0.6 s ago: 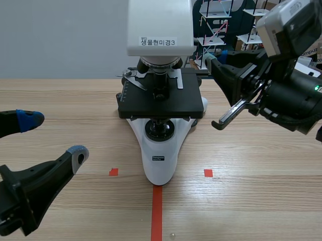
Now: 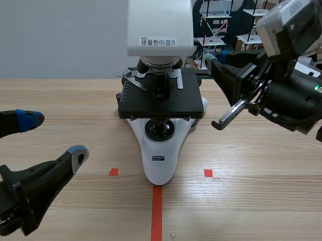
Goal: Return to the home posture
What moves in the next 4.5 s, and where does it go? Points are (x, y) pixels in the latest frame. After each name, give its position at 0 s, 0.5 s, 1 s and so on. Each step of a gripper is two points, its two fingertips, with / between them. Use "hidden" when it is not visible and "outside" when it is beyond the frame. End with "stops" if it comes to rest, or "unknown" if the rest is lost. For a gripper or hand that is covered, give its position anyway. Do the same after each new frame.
right gripper: (212, 55)/(207, 57) (235, 70)/(214, 84) (258, 85)/(220, 111) (296, 114)/(245, 145) (302, 143)/(250, 179) (307, 141)/(253, 173) (310, 138)/(256, 169) (313, 135)/(258, 166) stops

